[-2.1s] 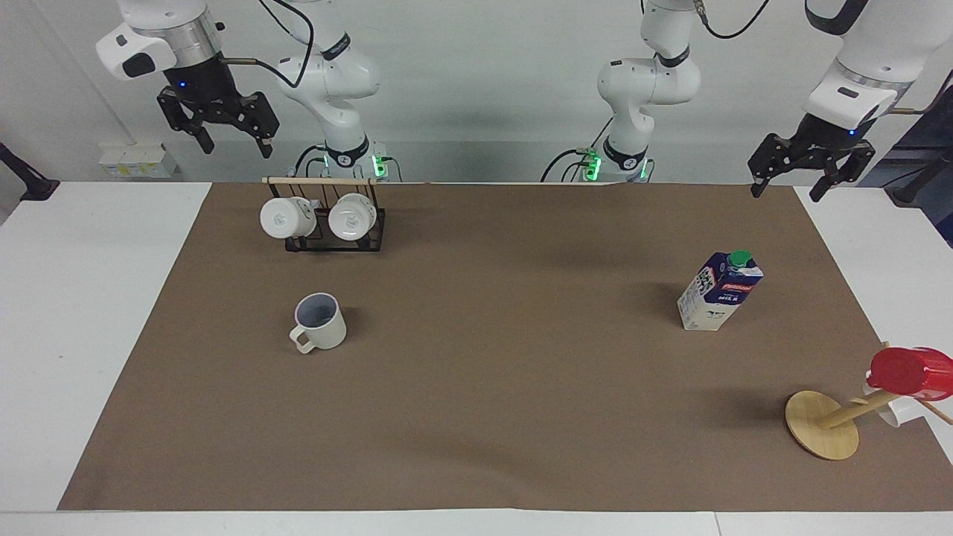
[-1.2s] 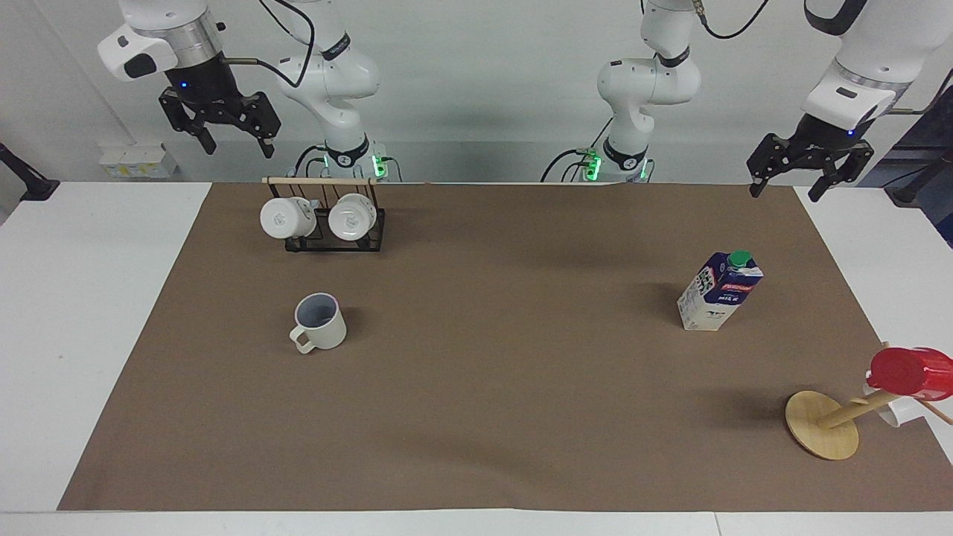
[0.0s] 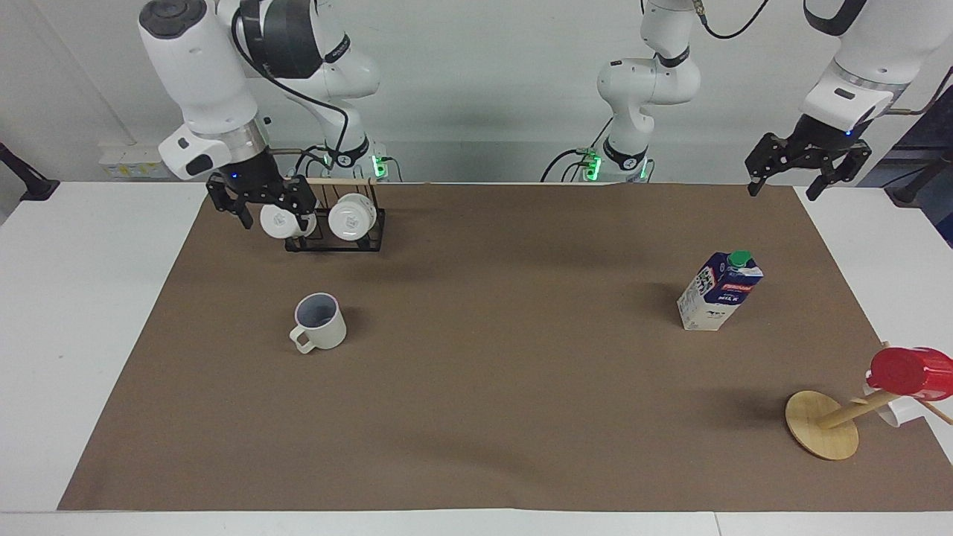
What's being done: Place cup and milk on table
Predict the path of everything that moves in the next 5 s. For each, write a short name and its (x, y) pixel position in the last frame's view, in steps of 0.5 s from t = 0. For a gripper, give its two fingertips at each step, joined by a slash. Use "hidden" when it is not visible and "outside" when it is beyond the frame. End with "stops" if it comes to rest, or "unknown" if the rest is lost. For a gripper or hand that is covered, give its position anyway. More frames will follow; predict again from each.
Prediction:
white mug with dark interior: (319, 322) (319, 322) (319, 322) (319, 322) (319, 322) (319, 320) (334, 313) (372, 300) (424, 289) (463, 285) (472, 283)
robot's right gripper: (252, 227)/(303, 229) (310, 280)/(356, 283) (315, 297)/(357, 301) (313, 312)/(355, 316) (320, 316)/(353, 320) (338, 320)/(341, 320) (345, 317)/(346, 317) (392, 294)/(394, 294) (441, 282)/(443, 282) (487, 279)/(489, 279) (487, 279)/(489, 279)

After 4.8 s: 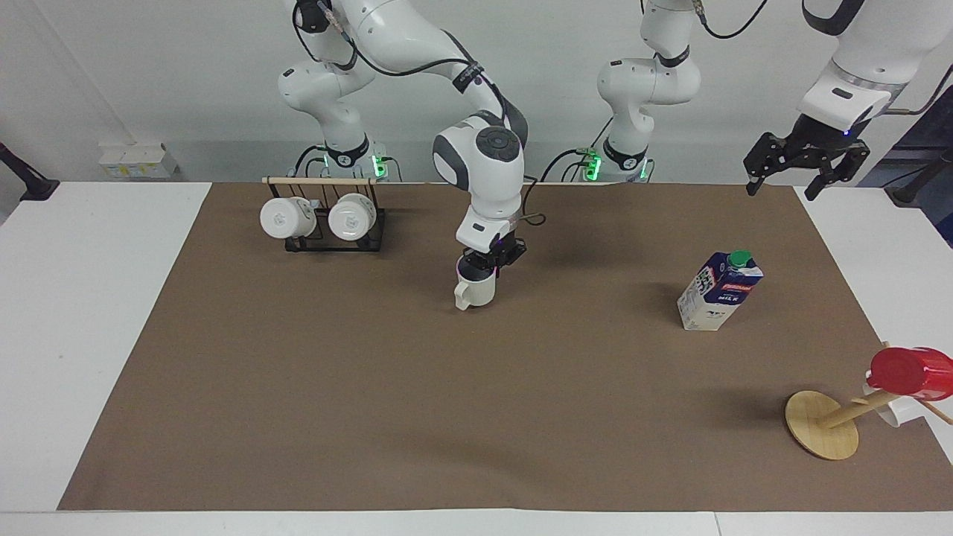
blue and white milk carton: (719, 292) (719, 292) (719, 292) (719, 292) (719, 292) (719, 292) (719, 292) (719, 292) (718, 292) (709, 291) (662, 287)
robot's left gripper: (754, 192)/(809, 196) (754, 192)/(809, 196) (754, 191)/(808, 195) (753, 191)/(808, 194) (750, 210)/(804, 214) (730, 252)/(779, 255) (721, 274)/(768, 277) (713, 285)/(758, 288) (716, 287)/(754, 289) (720, 286)/(747, 288) (666, 282)/(694, 284)
robot's right gripper: (492, 277)/(494, 277) (485, 280)/(487, 279) (483, 282)/(486, 281) (473, 281)/(503, 275) (440, 264)/(484, 259) (392, 243)/(439, 242) (313, 221)/(361, 226) (252, 193)/(300, 200) (221, 177)/(273, 183) (216, 159)/(270, 164) (220, 162)/(273, 167)

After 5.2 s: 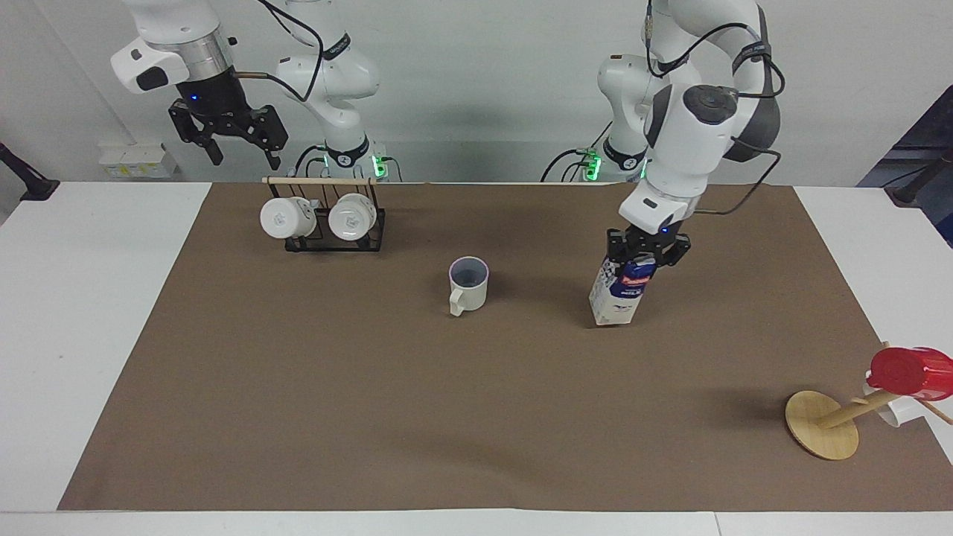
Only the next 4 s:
blue and white milk carton: (622, 284) (548, 272) (520, 274) (512, 275) stops
robot's left gripper: (621, 276)/(649, 277) (541, 260)/(567, 261) (511, 262)/(538, 264) (501, 257)/(544, 260) (534, 229)/(580, 231) (621, 231)/(670, 233) (728, 190)/(783, 193) (735, 178)/(792, 181) (737, 177)/(793, 180)

